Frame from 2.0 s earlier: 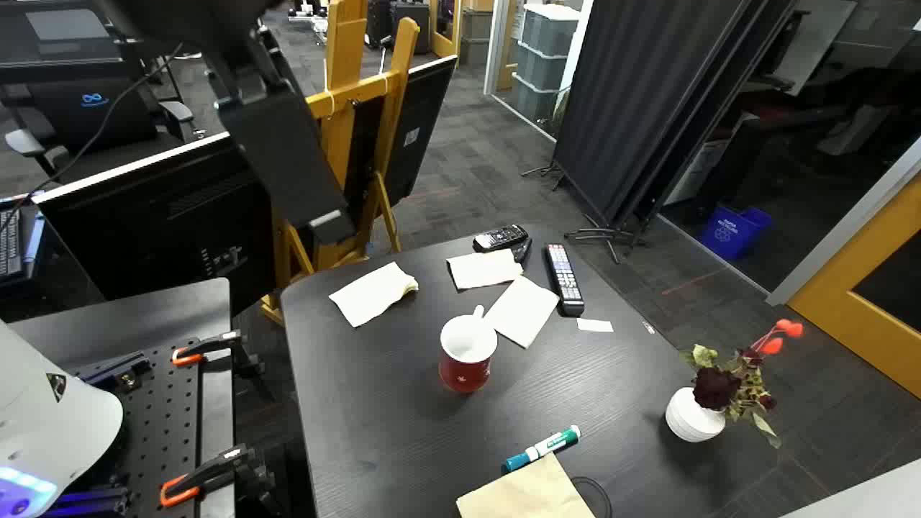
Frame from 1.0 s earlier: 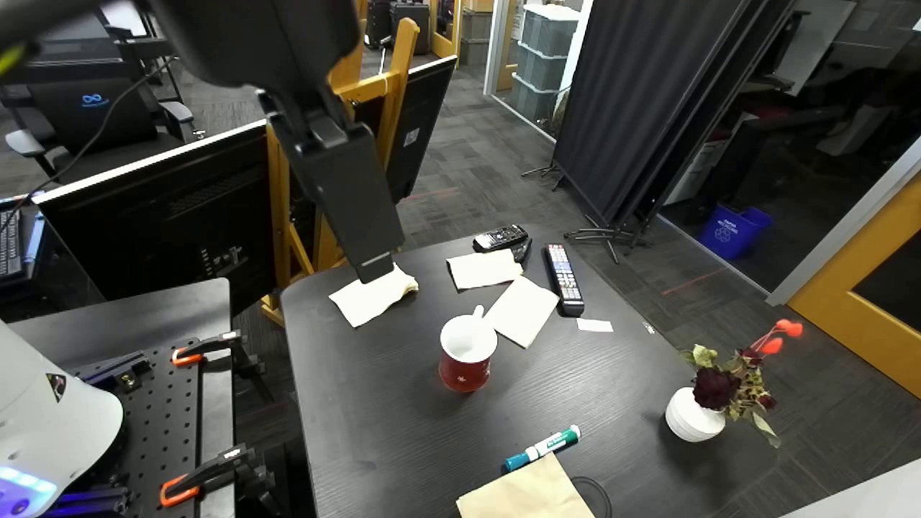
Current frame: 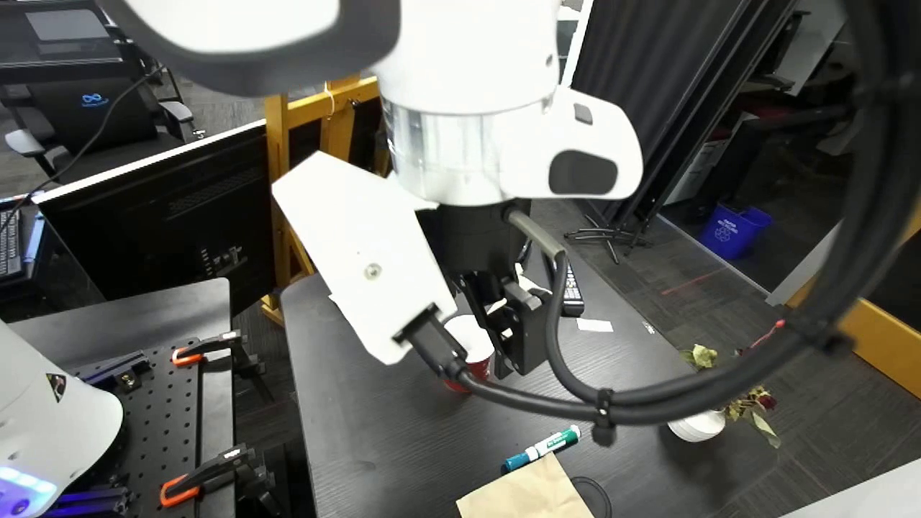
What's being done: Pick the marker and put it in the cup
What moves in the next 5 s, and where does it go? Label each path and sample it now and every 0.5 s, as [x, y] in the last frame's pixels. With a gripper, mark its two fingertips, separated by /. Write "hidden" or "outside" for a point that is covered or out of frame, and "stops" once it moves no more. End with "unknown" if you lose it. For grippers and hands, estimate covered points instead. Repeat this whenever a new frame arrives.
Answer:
gripper: [509, 368]/[450, 304] [524, 396]/[474, 333] [552, 417]/[505, 354] [564, 434]/[520, 373] [562, 437]/[519, 377] [568, 447]/[529, 387] [567, 459]/[531, 401] stops

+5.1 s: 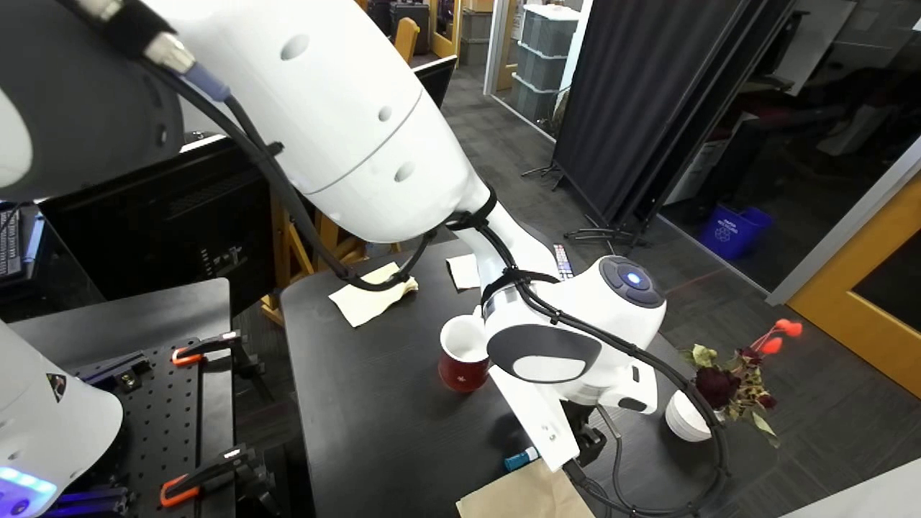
green and white marker: [541, 449] [540, 445] [550, 422] [567, 389] [568, 351] [556, 308] [535, 279] [522, 268] [523, 269] [529, 273] [555, 277]
gripper: [566, 455]/[533, 407] [557, 451]/[538, 423] [554, 443]/[547, 432] [581, 404]/[573, 393] [591, 349]/[583, 339] [580, 307]/[571, 299] [542, 273]/[534, 266] [536, 270]/[528, 263] [536, 273]/[531, 265] [539, 278]/[537, 271] [570, 281]/[572, 274]

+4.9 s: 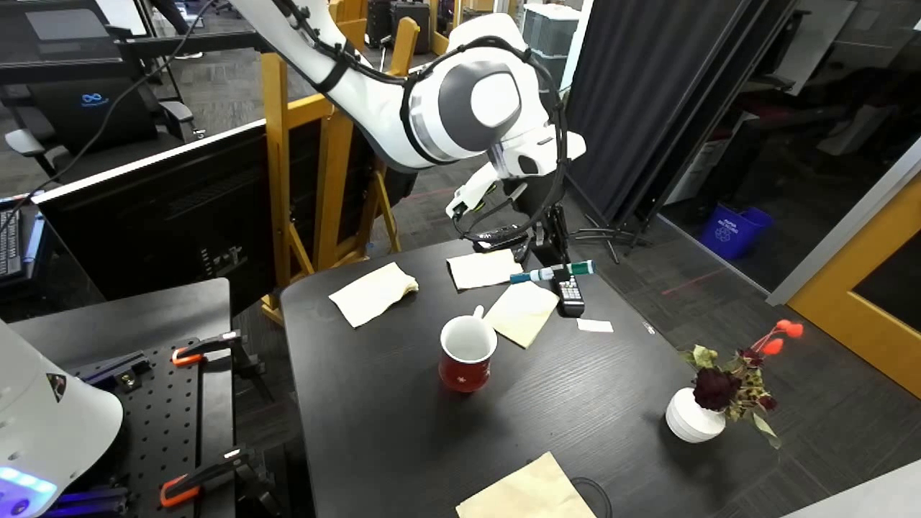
green and white marker: [551, 273] [563, 284] [563, 287] [540, 281] [485, 256] [464, 258] [474, 276] [490, 298] [499, 308] [496, 310] [488, 315]
gripper: [565, 277]/[566, 270] [575, 291]/[580, 285] [570, 293]/[577, 288] [555, 290]/[564, 286] [487, 258]/[499, 258] [461, 258]/[473, 257] [471, 277]/[483, 275] [490, 302]/[503, 300] [500, 310]/[512, 307] [497, 313]/[508, 311] [490, 317]/[500, 315]

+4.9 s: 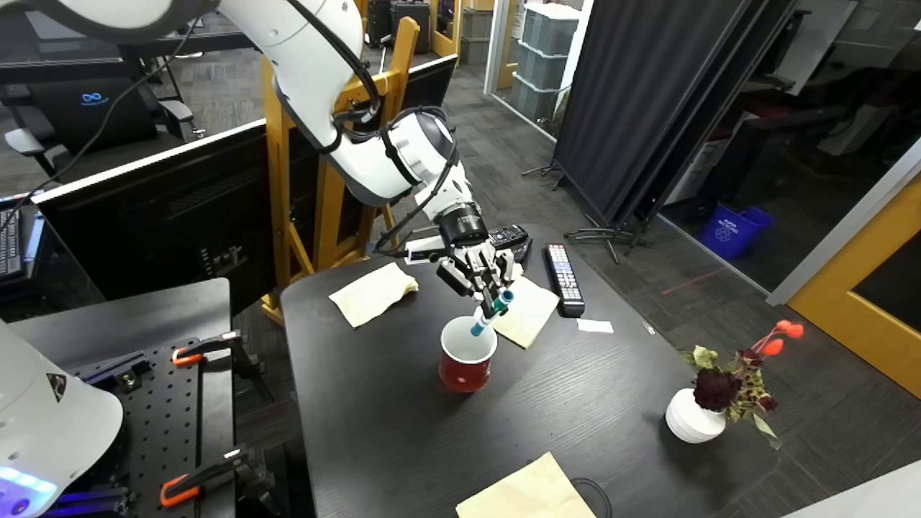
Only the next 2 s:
green and white marker: [491, 314] [481, 319] [475, 339] [471, 353] [471, 353]
gripper: [492, 316]/[502, 313] [482, 321]/[492, 320] [471, 328]/[487, 326] [456, 322]/[497, 318] [455, 319]/[499, 314]

